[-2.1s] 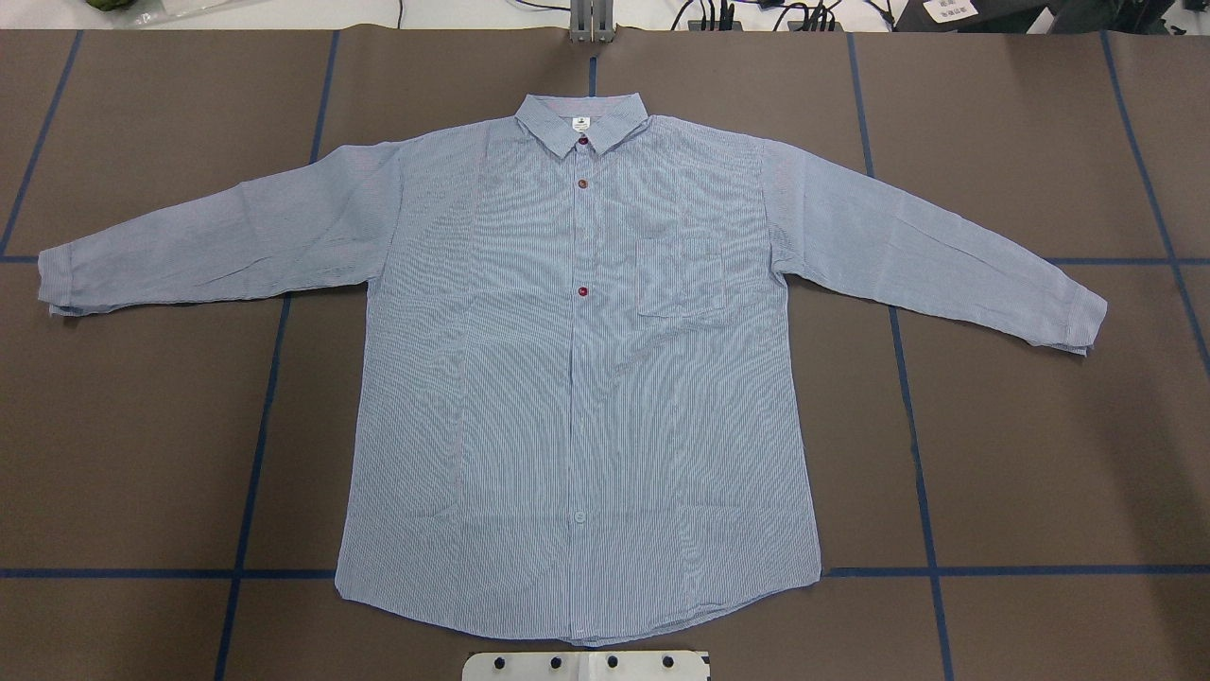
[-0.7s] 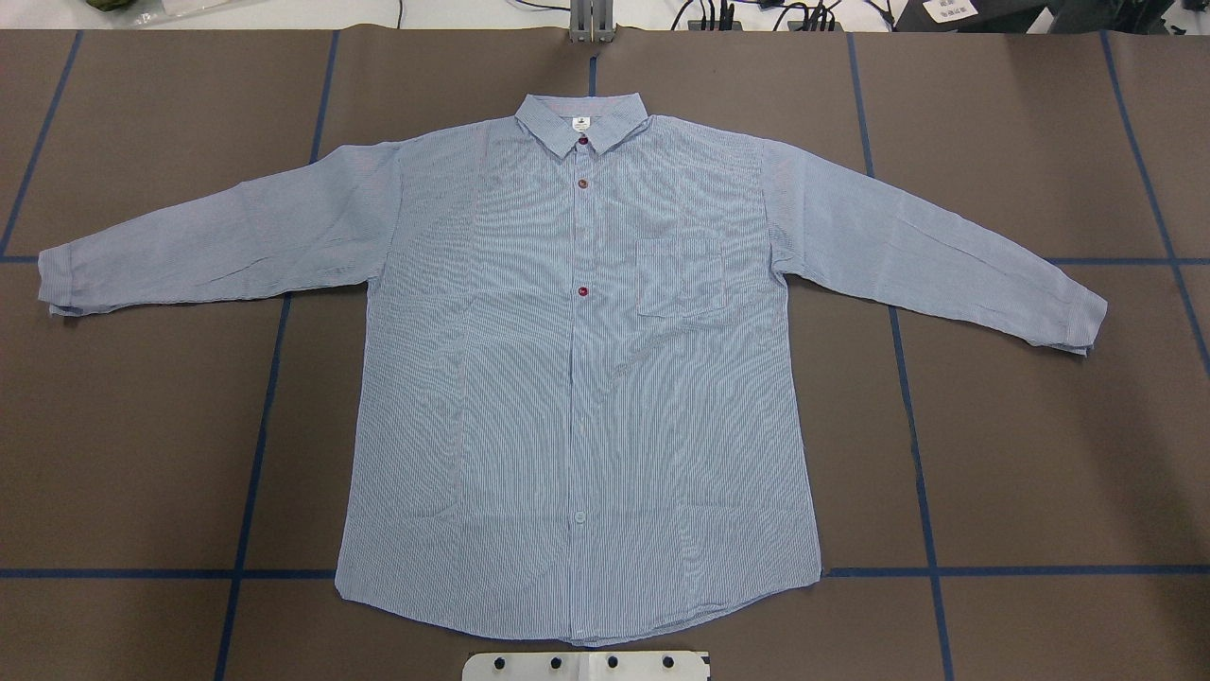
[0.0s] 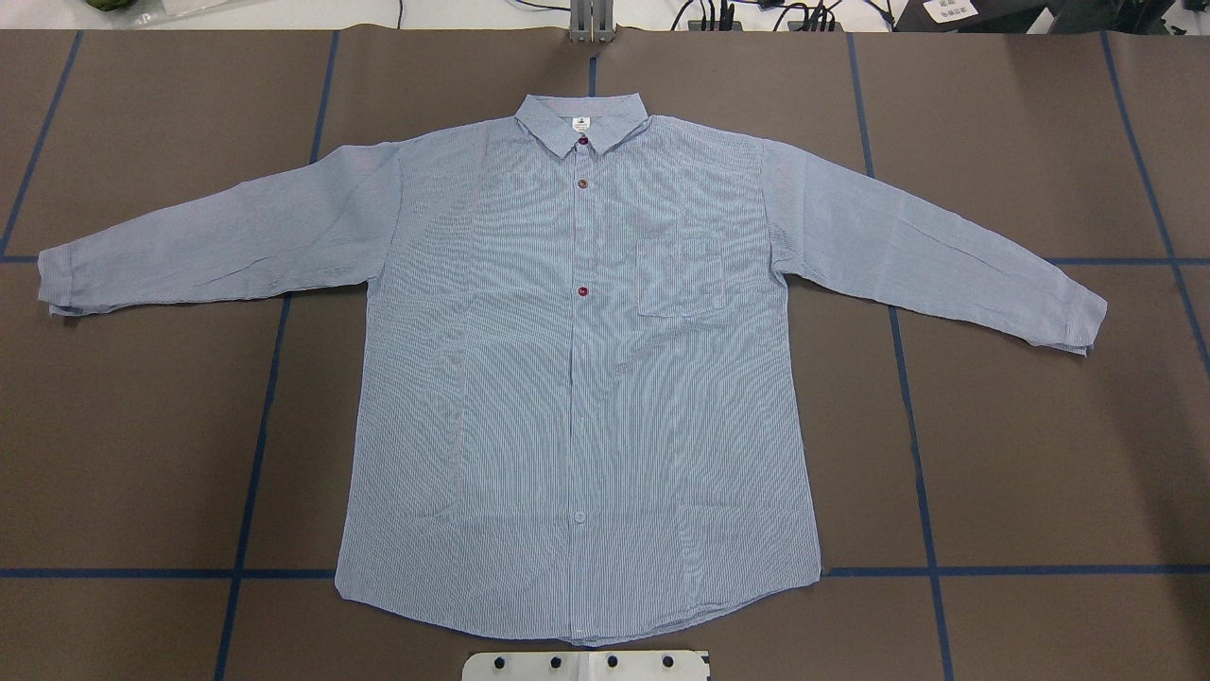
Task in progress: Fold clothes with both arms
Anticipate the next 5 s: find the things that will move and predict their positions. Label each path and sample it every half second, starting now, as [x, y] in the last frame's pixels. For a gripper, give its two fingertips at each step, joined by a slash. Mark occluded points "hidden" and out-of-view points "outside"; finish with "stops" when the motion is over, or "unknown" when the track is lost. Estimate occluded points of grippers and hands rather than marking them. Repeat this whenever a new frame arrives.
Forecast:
robot's right gripper: outside [1196, 300]/outside [1096, 328]/[1160, 336] [1074, 348]/[1123, 354] [1056, 339]/[1096, 343] [1064, 335]/[1104, 339] [1070, 336]/[1104, 339] [1083, 339]/[1085, 339] [1075, 331]/[1076, 331] [1014, 272]/[1014, 272] [828, 151]/[828, 151]

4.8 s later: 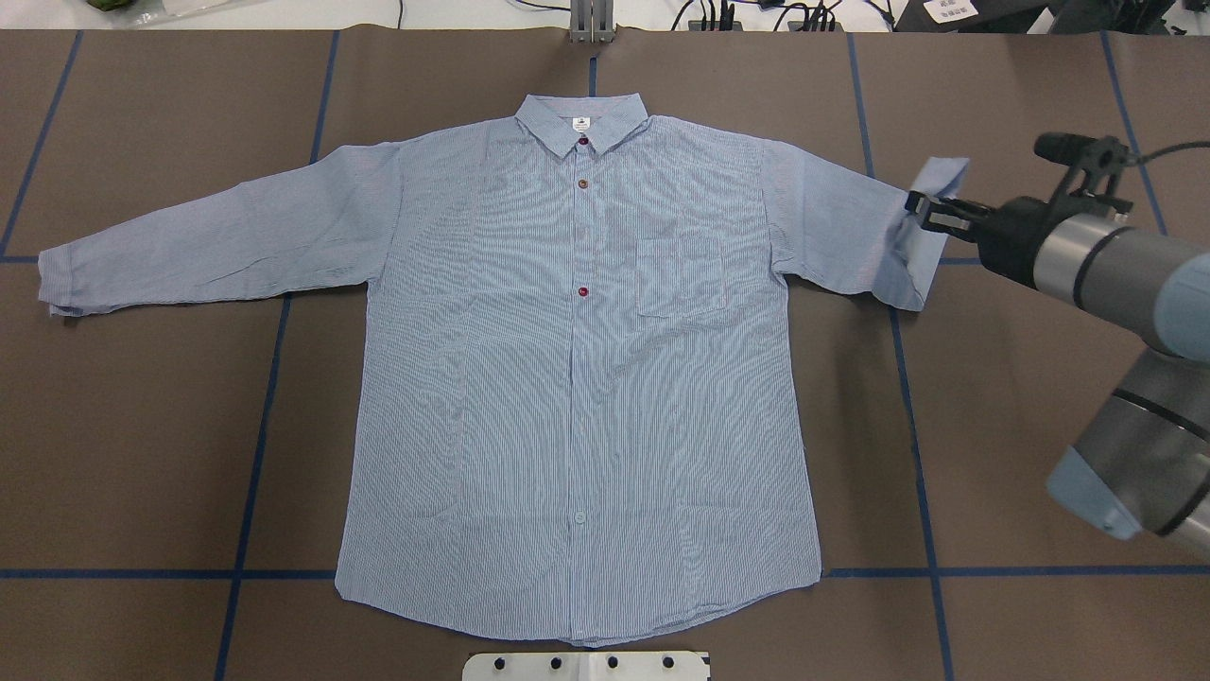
robot's left gripper: outside outside outside outside outside outside outside outside outside outside/[52, 299] [17, 294]/[68, 303]
robot's right gripper: [907, 199]/[907, 199] [710, 110]/[711, 110] [561, 122]/[561, 122] [492, 166]/[492, 166] [459, 183]/[461, 183] [427, 192]/[462, 199] [464, 148]/[539, 166] [623, 121]/[703, 129] [852, 94]/[934, 85] [1047, 101]/[1121, 87] [1074, 103]/[1148, 89]

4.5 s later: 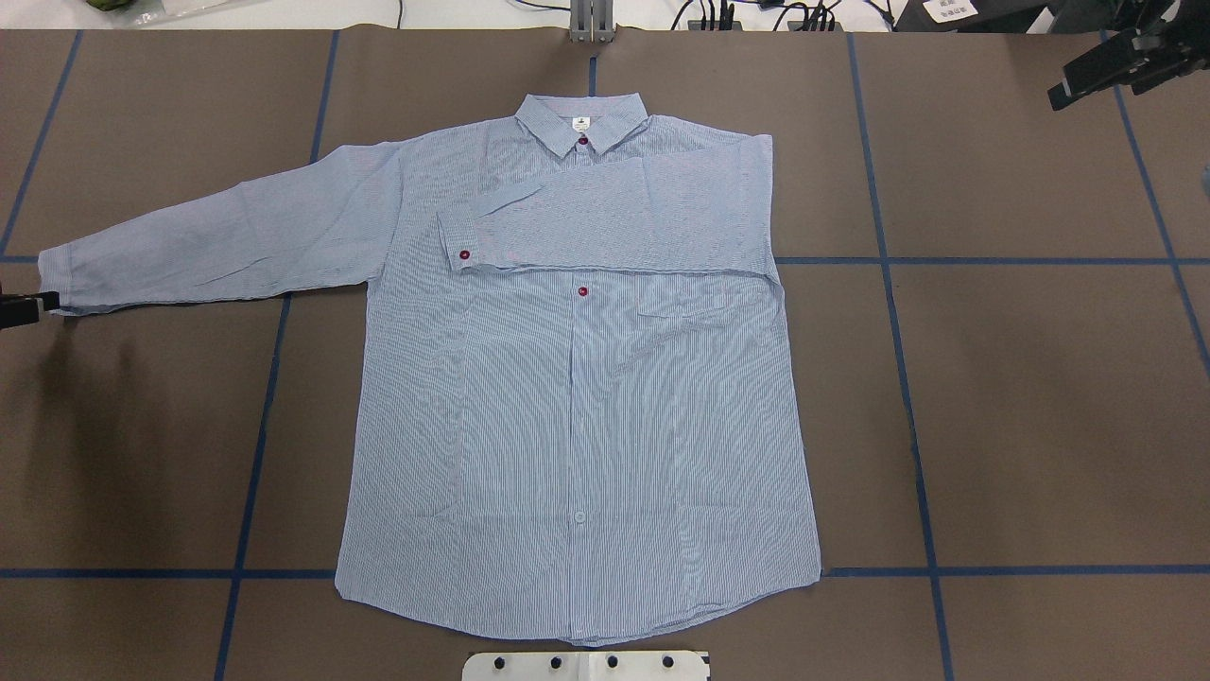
blue striped shirt: [541, 359] [541, 359] [542, 359] [543, 359] [549, 361] [562, 366] [576, 372] stops
robot's left gripper: outside/[54, 300] [18, 294]/[68, 303] [45, 289]/[76, 294] [84, 290]/[85, 291] [148, 235]/[149, 235] [335, 167]/[336, 168] [543, 192]/[543, 192] [618, 223]/[619, 223] [655, 267]/[670, 268] [588, 293]/[658, 304] [469, 331]/[541, 351]
robot's right gripper: [1051, 102]/[1126, 87] [1074, 103]/[1148, 89] [1074, 101]/[1149, 87] [1074, 99]/[1149, 85] [1075, 98]/[1150, 84] [1077, 100]/[1151, 86] [1077, 102]/[1152, 88] [1079, 105]/[1154, 91] [1078, 103]/[1153, 92] [1027, 136]/[1107, 139] [894, 279]/[978, 292]

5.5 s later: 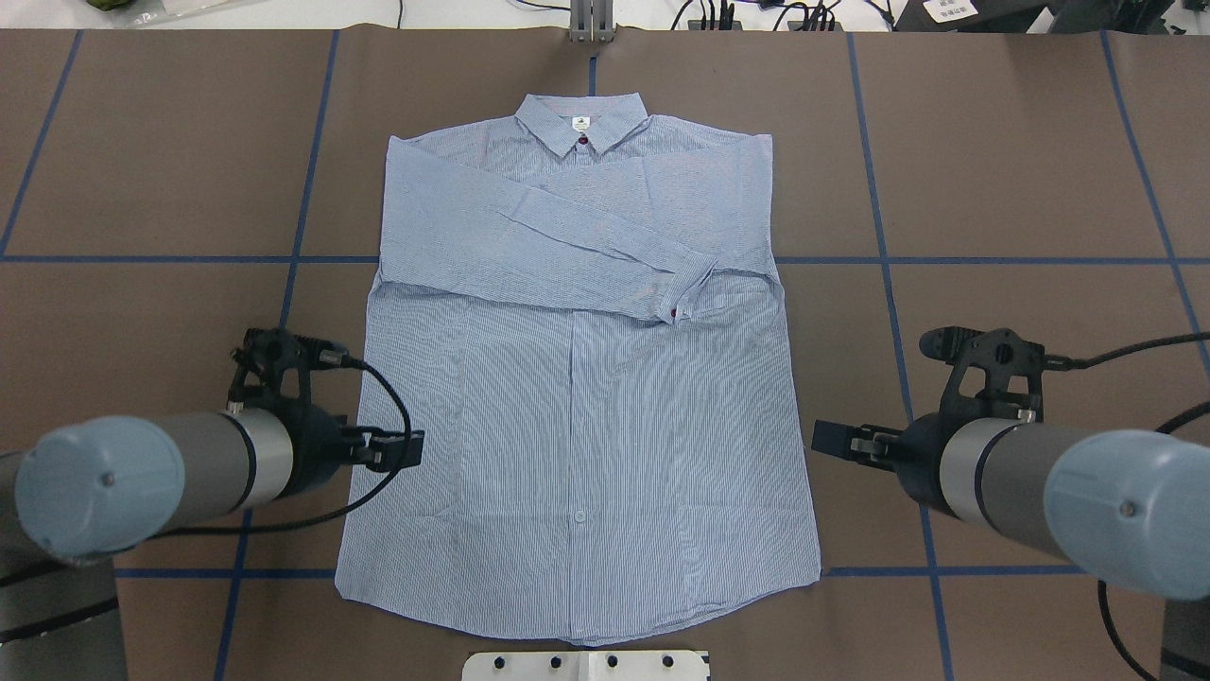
robot's left gripper: [355, 416]/[425, 432] [324, 525]/[396, 533] [313, 568]/[380, 575] [330, 576]/[371, 581] [330, 577]/[370, 582] [335, 578]/[367, 582] [344, 579]/[364, 582] [358, 579]/[358, 579] [373, 579]/[374, 579] [383, 576]/[384, 576] [385, 568]/[385, 568]
robot's right gripper: [826, 428]/[910, 444] [810, 470]/[894, 485] [809, 474]/[893, 488] [808, 476]/[892, 489] [808, 476]/[892, 489] [808, 477]/[892, 489] [808, 478]/[891, 490] [807, 481]/[890, 494] [799, 500]/[881, 516] [801, 528]/[865, 544] [812, 560]/[854, 571]

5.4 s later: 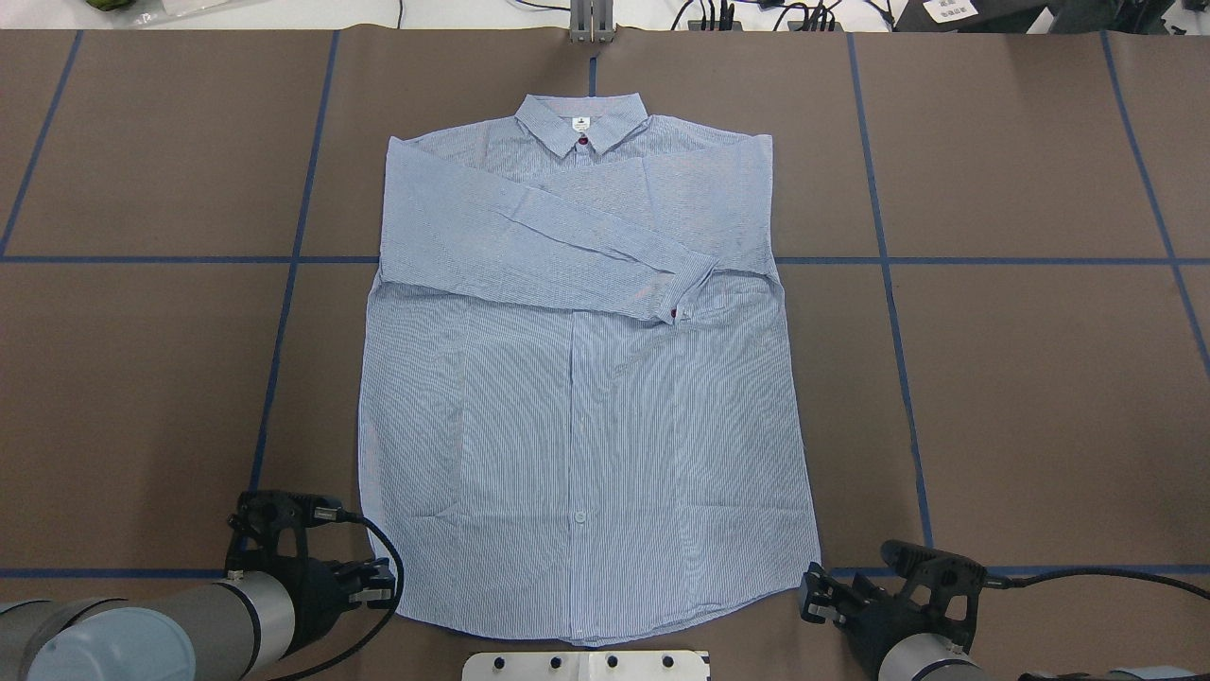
blue striped shirt: [586, 376] [586, 376] [586, 376] [592, 393] [598, 421] [590, 446] [582, 405] [582, 327] [583, 320] stops
robot's left gripper: [386, 566]/[386, 566] [387, 565]/[388, 565] [388, 565]/[388, 565] [392, 566]/[392, 566] [373, 595]/[374, 595] [304, 600]/[305, 601] [357, 444]/[358, 444] [351, 270]/[352, 270] [385, 223]/[386, 223] [408, 222]/[409, 222] [403, 206]/[404, 206]
robot's right gripper: [810, 571]/[853, 580] [800, 577]/[835, 585] [807, 582]/[813, 583] [808, 573]/[809, 573] [861, 584]/[861, 584] [884, 538]/[885, 538] [861, 385]/[862, 385] [810, 250]/[810, 250] [772, 208]/[772, 208] [766, 197]/[766, 197] [773, 188]/[773, 188]

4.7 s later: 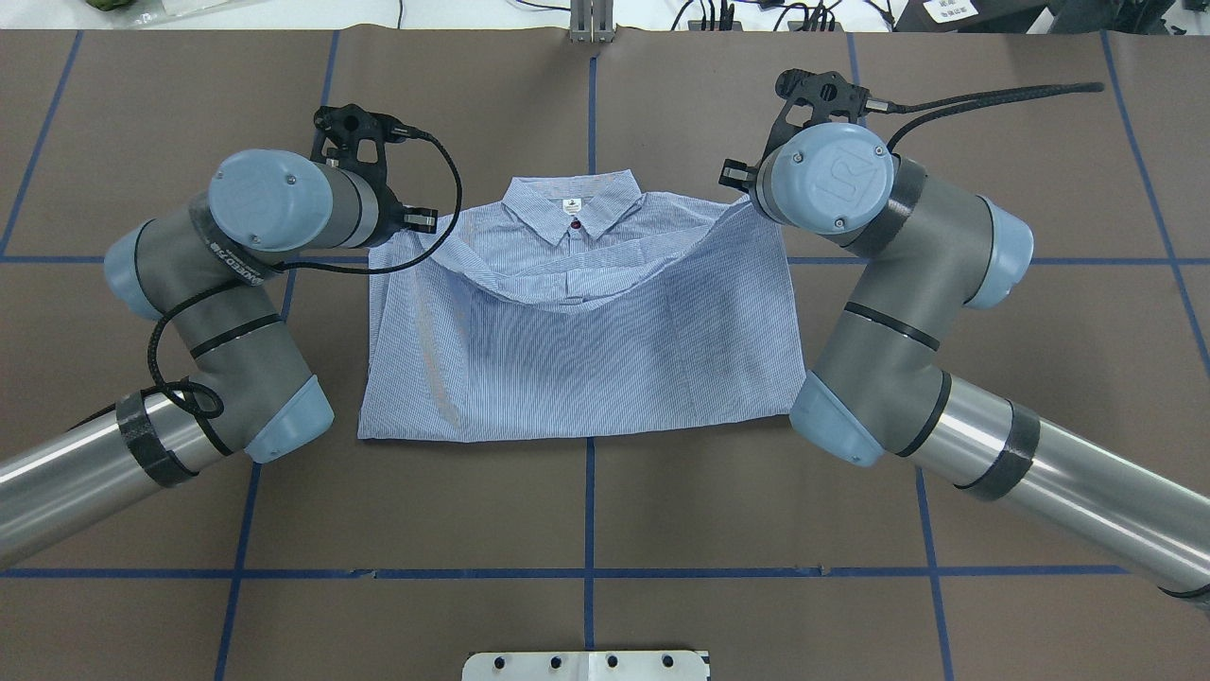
blue striped shirt: [584, 314] [584, 311] [584, 308] [583, 305] [582, 303] [582, 303] [583, 303] [583, 303] [584, 303] [552, 307] [512, 308]
robot's left gripper: [410, 219]/[410, 219] [400, 203]/[400, 203] [392, 202]/[393, 202] [390, 203]/[391, 203] [375, 209]/[410, 221] [328, 274]/[388, 292] [347, 381]/[406, 391] [367, 408]/[411, 414] [379, 410]/[396, 413] [331, 390]/[332, 390] [251, 254]/[252, 254]
robot's right gripper: [765, 191]/[766, 191] [778, 185]/[778, 186] [788, 184]/[788, 184] [786, 185]/[786, 185] [754, 161]/[795, 169] [768, 162]/[841, 176] [766, 165]/[840, 179] [763, 166]/[837, 181] [760, 168]/[834, 183] [759, 170]/[832, 185] [752, 174]/[826, 189]

